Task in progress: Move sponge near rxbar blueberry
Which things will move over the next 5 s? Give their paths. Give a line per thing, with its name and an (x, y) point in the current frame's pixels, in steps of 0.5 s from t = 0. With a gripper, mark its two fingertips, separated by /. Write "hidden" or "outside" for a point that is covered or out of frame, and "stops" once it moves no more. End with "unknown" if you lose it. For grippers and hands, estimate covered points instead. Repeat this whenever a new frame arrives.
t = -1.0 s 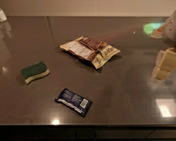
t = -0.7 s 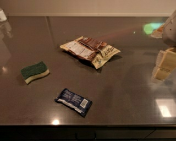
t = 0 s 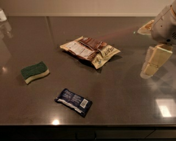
robot gripper: (144, 77)/(138, 32) (135, 74)/(128, 31) (120, 73)/(115, 33) (105, 73)/(101, 34) (87, 74)/(85, 37) (74, 75)/(71, 39) (64, 78)/(59, 43) (54, 81)/(48, 48) (47, 82)/(40, 52) (44, 82)/(38, 57) (42, 78)/(38, 61)

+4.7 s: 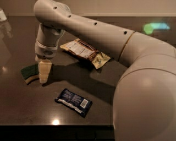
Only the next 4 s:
green and yellow sponge: (35, 72) (34, 71) (40, 68) (50, 65) (60, 68) (69, 73) (77, 79) (79, 81) (81, 83)
robot gripper: (43, 82)/(38, 60) (42, 76)/(38, 62) (49, 73)/(45, 60) (59, 70)/(55, 57) (70, 73)/(65, 59) (80, 79)/(74, 64) (87, 85)/(81, 69) (89, 88)/(82, 71) (91, 90)/(84, 73)

